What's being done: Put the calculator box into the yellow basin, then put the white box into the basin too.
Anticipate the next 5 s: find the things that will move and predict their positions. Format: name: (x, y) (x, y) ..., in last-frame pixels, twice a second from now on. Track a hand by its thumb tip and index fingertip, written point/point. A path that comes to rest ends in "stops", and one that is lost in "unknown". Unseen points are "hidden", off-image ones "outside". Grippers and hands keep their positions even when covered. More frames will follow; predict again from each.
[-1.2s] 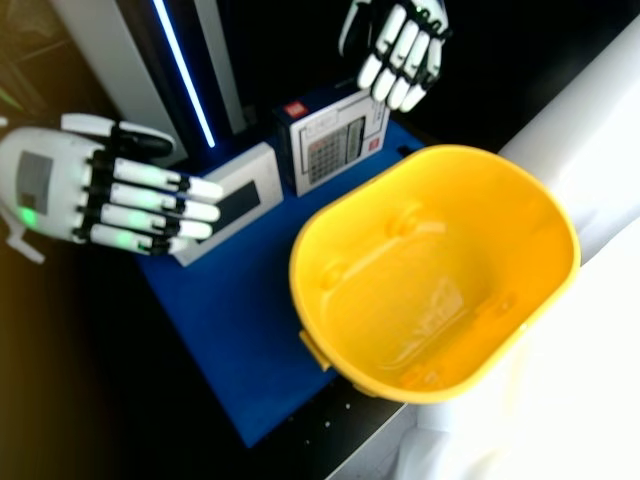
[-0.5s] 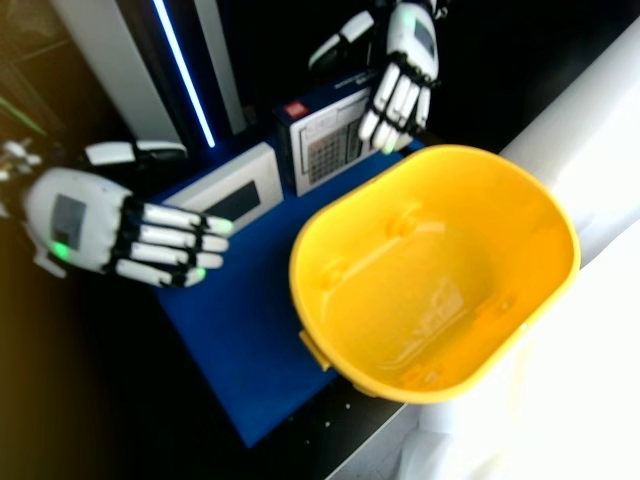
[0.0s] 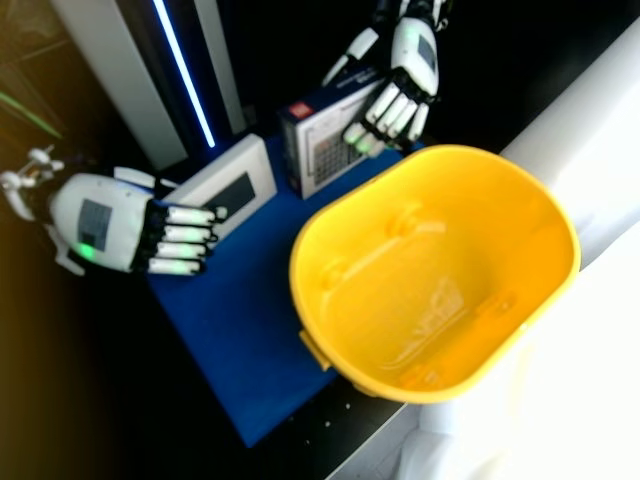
calculator box: (336, 134) (339, 122) (368, 66) (406, 48) (468, 119) (484, 198) (460, 239) (436, 280) (426, 284) (417, 288) (415, 289)
white box with gray rectangle: (213, 197) (221, 174) (223, 161) (231, 154) (240, 154) (244, 155) (246, 154) (247, 153) (233, 132) (220, 110) (202, 115)
left robot hand: (186, 190)/(226, 213) (186, 174)/(225, 195) (176, 160)/(223, 183) (187, 157)/(232, 178) (201, 158)/(244, 178) (207, 159)/(249, 178) (208, 158)/(250, 177) (210, 157)/(252, 177) (185, 133)/(237, 154) (160, 110)/(223, 132) (132, 113)/(198, 135)
right robot hand: (323, 85)/(347, 139) (343, 72)/(356, 114) (368, 25)/(394, 44) (435, 0)/(470, 8) (485, 35)/(532, 64) (483, 109)/(550, 163) (462, 160)/(551, 227) (440, 212)/(553, 291) outside outside outside

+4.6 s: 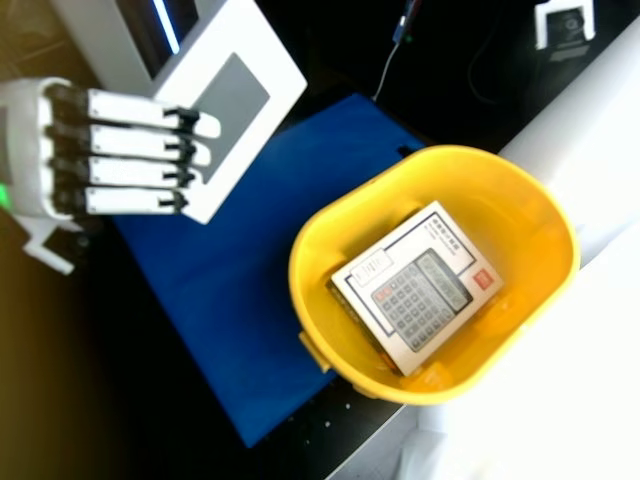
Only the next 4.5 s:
white box with gray rectangle: (217, 106) (199, 118) (180, 129) (187, 160) (286, 154) (373, 126) (408, 124) (449, 127) (472, 150) (476, 241)
left robot hand: (155, 105)/(220, 127) (126, 115)/(192, 137) (97, 126)/(164, 146) (94, 163)/(164, 186) (193, 158)/(282, 184) (285, 131)/(380, 151) (329, 128)/(415, 142) (384, 142)/(470, 147) (417, 170)/(501, 182) (424, 178)/(568, 195)

